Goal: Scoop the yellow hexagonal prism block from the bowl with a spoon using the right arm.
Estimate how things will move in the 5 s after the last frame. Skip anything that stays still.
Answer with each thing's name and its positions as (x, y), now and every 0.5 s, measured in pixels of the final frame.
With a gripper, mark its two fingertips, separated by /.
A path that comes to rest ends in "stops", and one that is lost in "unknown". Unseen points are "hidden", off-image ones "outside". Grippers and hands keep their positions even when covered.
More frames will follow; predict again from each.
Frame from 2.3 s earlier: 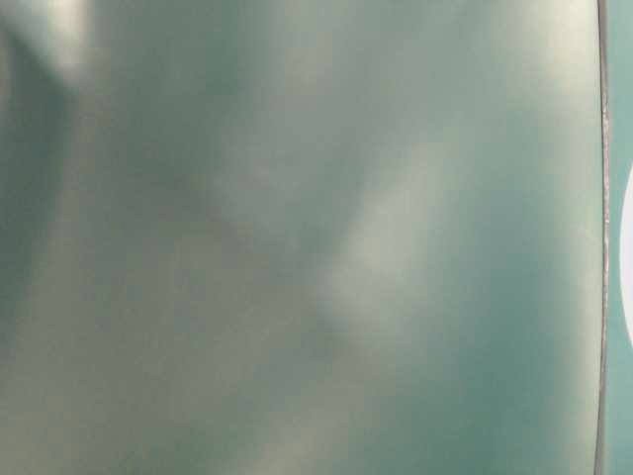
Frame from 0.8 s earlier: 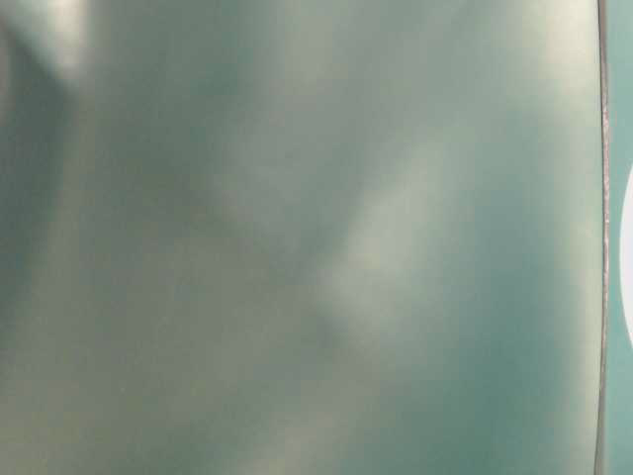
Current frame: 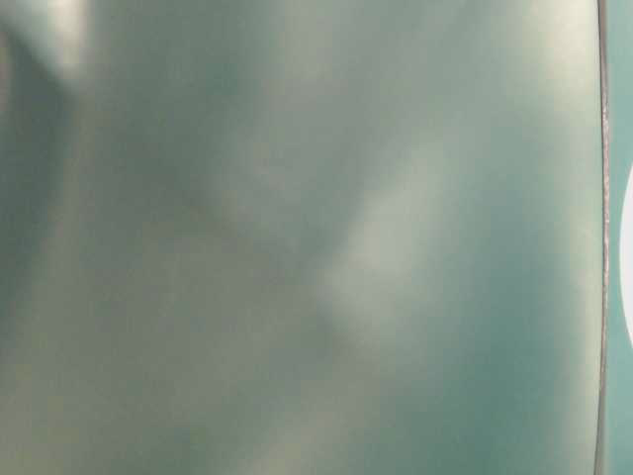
red plastic spoon: hidden hidden hidden hidden hidden hidden hidden (587, 84) (585, 98) (583, 112) (591, 120)
robot's right gripper: outside outside outside outside outside outside outside (549, 10)/(549, 33) (485, 62)/(502, 73) (516, 97)/(534, 103) (558, 123)/(561, 120)

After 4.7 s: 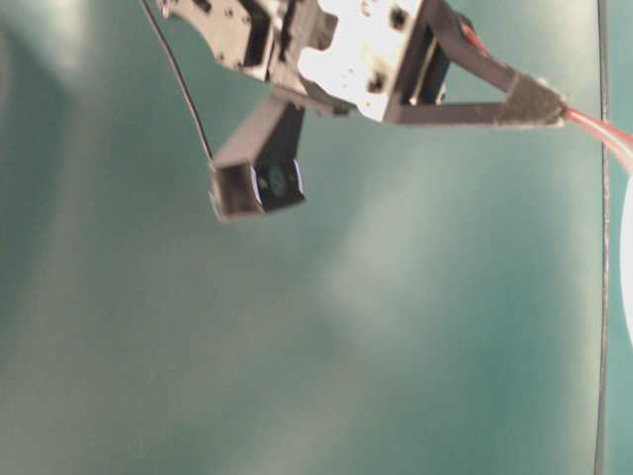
red plastic spoon: (582, 119) (598, 121) (615, 123) (626, 134) (628, 157) (629, 180) (629, 203) (629, 220) (627, 233) (621, 246) (614, 255)
robot's right gripper: (542, 112)/(553, 113) (574, 124)/(574, 121) (613, 129)/(608, 125) outside/(631, 129) outside/(631, 164) (631, 207)/(624, 194) (621, 226)/(612, 212) (613, 237)/(604, 223) (607, 245)/(599, 230) (592, 258)/(586, 242) (581, 266)/(576, 249)

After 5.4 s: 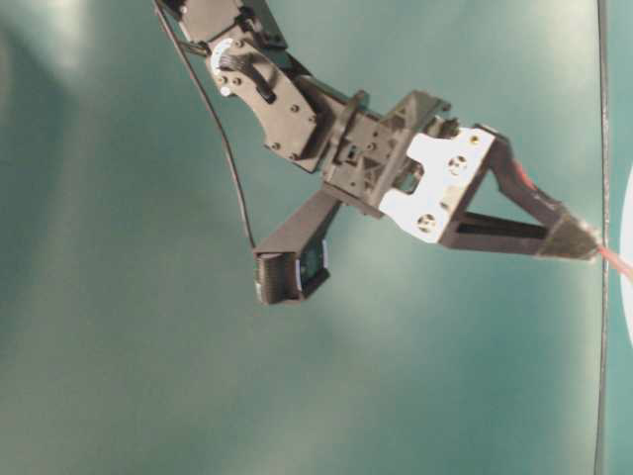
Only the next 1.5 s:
red plastic spoon: (609, 256) (573, 257) (477, 225) (414, 173)
yellow hexagonal prism block: hidden (615, 355) (492, 306) (417, 236)
robot's right gripper: (575, 265)/(571, 248) (536, 258)/(535, 242) (441, 213)/(450, 203) (374, 141)/(390, 139)

